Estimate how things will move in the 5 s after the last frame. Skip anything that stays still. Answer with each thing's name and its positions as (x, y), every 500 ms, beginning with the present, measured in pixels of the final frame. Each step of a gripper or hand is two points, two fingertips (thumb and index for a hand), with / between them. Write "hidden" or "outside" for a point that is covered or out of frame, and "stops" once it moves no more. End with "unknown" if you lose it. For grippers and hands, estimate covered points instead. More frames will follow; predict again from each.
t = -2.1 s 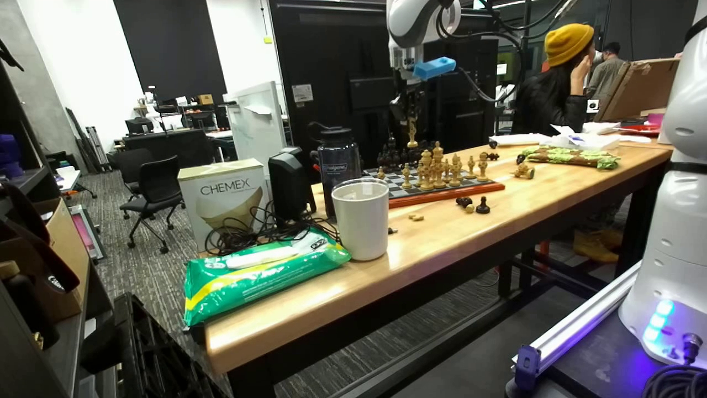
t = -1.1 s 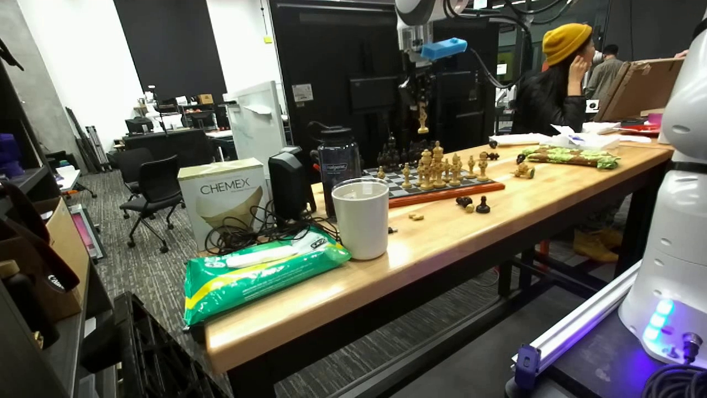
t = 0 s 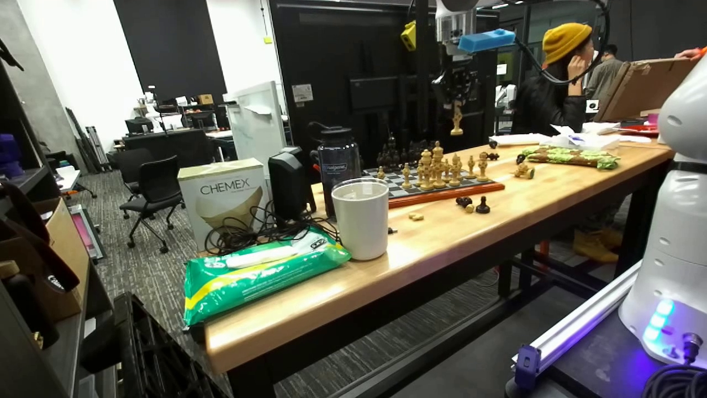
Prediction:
light wooden chess piece: (456, 118) (464, 126) (468, 132) (470, 139) (471, 144) (470, 149) (470, 153) (470, 154) (470, 156) (470, 160) (469, 163)
hand on the left: (574, 63)/(578, 55) (575, 63)/(580, 55) (575, 63)/(579, 56) (574, 64)/(577, 56) (572, 65)/(575, 57) (581, 65)/(587, 57) (592, 66)/(600, 59) (581, 74)/(585, 69) (578, 76)/(581, 70) (582, 72)/(586, 65) (583, 71)/(588, 64)
hand on the right: outside outside outside outside outside outside outside (573, 66)/(579, 60) (584, 67)/(585, 60) (591, 70)/(589, 64) (593, 70)/(591, 64)
gripper: (458, 116)/(451, 119) (467, 124)/(460, 127) (468, 132)/(461, 134) (471, 138)/(464, 141) (472, 142)/(465, 145) (470, 147)/(463, 149) (470, 150)/(464, 152) (470, 150)/(464, 153) (471, 153)/(464, 156) (470, 156)/(463, 158) (468, 160)/(462, 162)

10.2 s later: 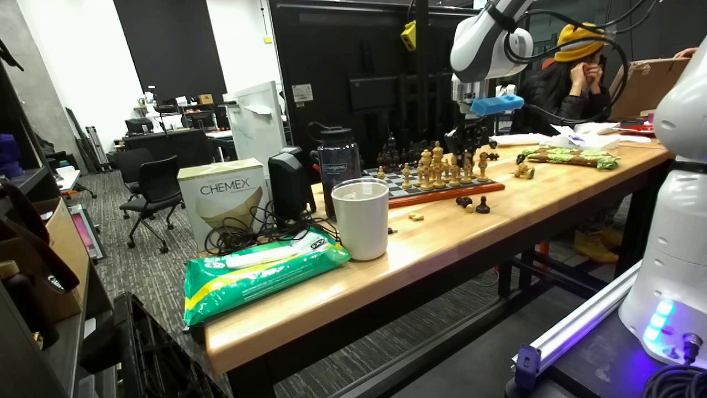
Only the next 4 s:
hand on the left: (580, 70)/(584, 63) (581, 70)/(585, 63) (581, 70)/(585, 63) (580, 70)/(584, 63) (575, 70)/(578, 63) (572, 67)/(574, 59) stops
hand on the right: (591, 71)/(588, 65) (591, 71)/(588, 64) (591, 71)/(588, 64) (591, 71)/(588, 65) (591, 95)/(587, 93) (594, 121)/(587, 123) stops
gripper: (468, 165)/(460, 168) (468, 165)/(461, 167) (468, 164)/(459, 166) (465, 162)/(458, 164) (464, 158)/(457, 160) (462, 152)/(455, 154) (461, 143)/(455, 145) (462, 121)/(443, 127) (453, 100)/(427, 103)

